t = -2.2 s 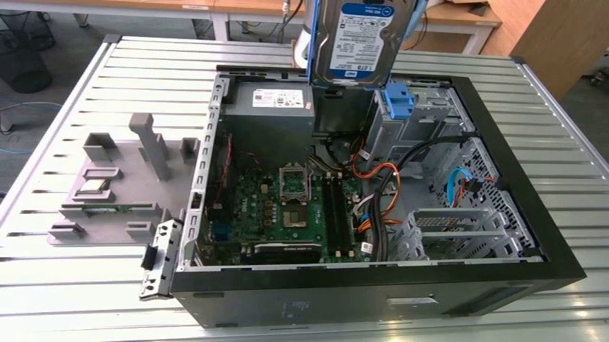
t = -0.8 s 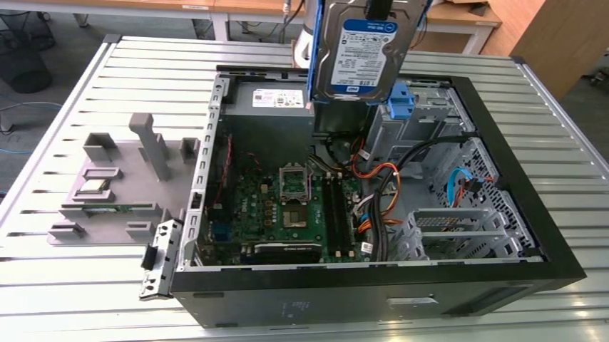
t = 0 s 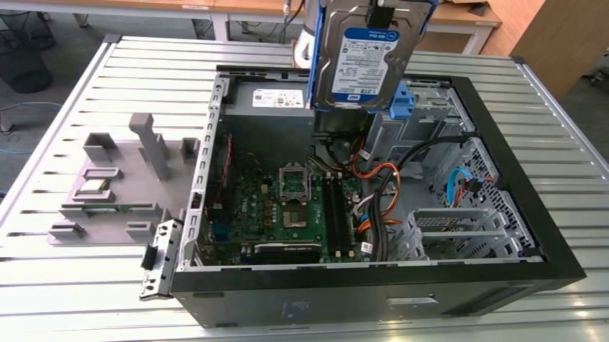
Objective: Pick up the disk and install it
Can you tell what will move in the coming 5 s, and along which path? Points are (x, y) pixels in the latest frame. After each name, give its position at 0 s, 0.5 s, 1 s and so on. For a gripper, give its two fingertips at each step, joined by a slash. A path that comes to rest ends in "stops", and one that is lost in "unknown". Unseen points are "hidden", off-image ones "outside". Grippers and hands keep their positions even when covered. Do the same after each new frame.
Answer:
hard disk in blue caddy: (365, 52) (367, 57) (367, 63) (369, 67) (369, 71) (369, 75) (369, 77) (370, 80) stops
gripper: (370, 11)/(374, 25) (371, 16)/(374, 30) (372, 21)/(375, 35) (372, 26)/(376, 40) (373, 30)/(377, 45) (374, 34)/(378, 49) (374, 37)/(378, 52) stops

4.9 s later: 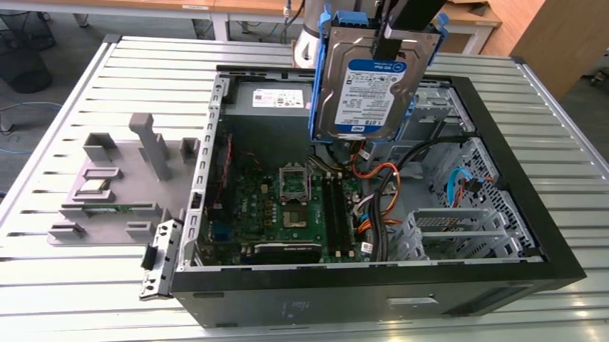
hard disk in blue caddy: (370, 83) (371, 84) (372, 86) (373, 89) (374, 94) (376, 99) (377, 104) (379, 110) (380, 115) (381, 120) (383, 126)
gripper: (375, 42)/(379, 57) (375, 42)/(379, 58) (376, 45)/(380, 60) (377, 48)/(381, 64) (378, 53)/(383, 69) (379, 58)/(384, 74) (381, 63)/(385, 80) (382, 68)/(387, 86) (383, 74)/(388, 92) (384, 80)/(389, 98) (385, 85)/(391, 104)

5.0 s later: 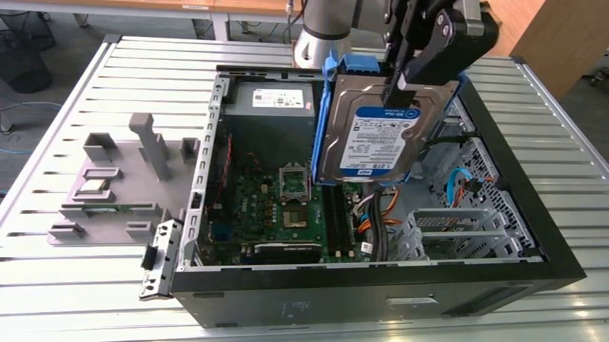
hard disk in blue caddy: (383, 126) (383, 130) (385, 131) (394, 132) (403, 134) (411, 135) (413, 138) (416, 141) (419, 144) (421, 147) (423, 151)
gripper: (385, 85)/(391, 104) (386, 88)/(391, 108) (387, 91)/(392, 110) (397, 92)/(403, 111) (409, 93)/(416, 112) (414, 95)/(421, 115) (417, 98)/(424, 118) (420, 102)/(427, 122) (422, 105)/(430, 126) (425, 109)/(432, 130) (427, 113)/(435, 134)

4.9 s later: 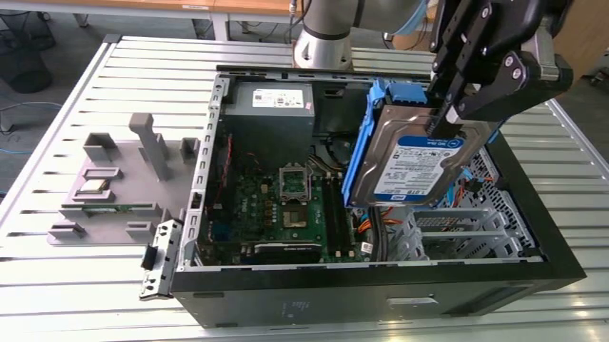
hard disk in blue caddy: (422, 150) (425, 154) (427, 157) (430, 161) (441, 162) (452, 164) (465, 165) (477, 166) (490, 167) (504, 168) (508, 170)
gripper: (427, 112)/(434, 133) (430, 117)/(437, 138) (432, 121)/(439, 142) (436, 124)/(444, 146) (447, 125)/(455, 147) (460, 127)/(468, 149) (473, 128)/(483, 150) (487, 130)/(497, 151) (502, 131)/(513, 152) (517, 132)/(529, 153) (522, 134)/(534, 155)

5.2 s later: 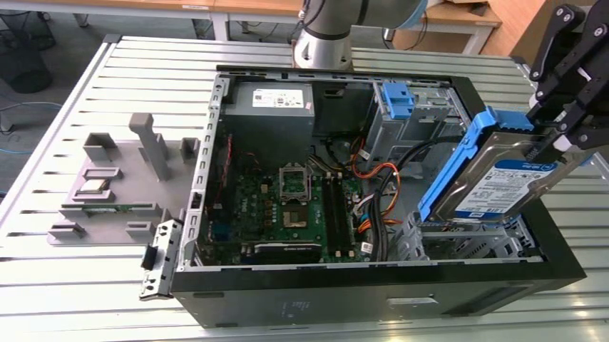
gripper: (521, 136)/(533, 157) (519, 138)/(531, 159) (516, 141)/(529, 162) (516, 142)/(528, 163) (516, 143)/(529, 165) (516, 144)/(528, 165) (515, 144)/(527, 165) stops

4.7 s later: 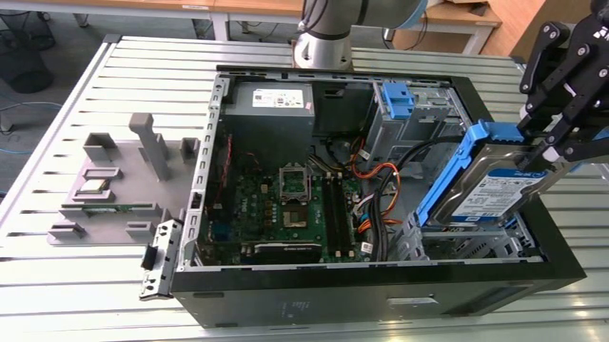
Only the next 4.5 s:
hard disk in blue caddy: (502, 178) (501, 179) (500, 180) (499, 181) (495, 185) (490, 189) (486, 194) (481, 199) (478, 203) (474, 207)
gripper: (513, 144)/(524, 165) (511, 147)/(522, 167) (511, 147)/(522, 168) (509, 149)/(519, 170) (505, 154)/(515, 174) (500, 159)/(510, 180) (495, 165)/(504, 185) (490, 170)/(499, 190) (486, 175)/(494, 195) (482, 180)/(490, 199)

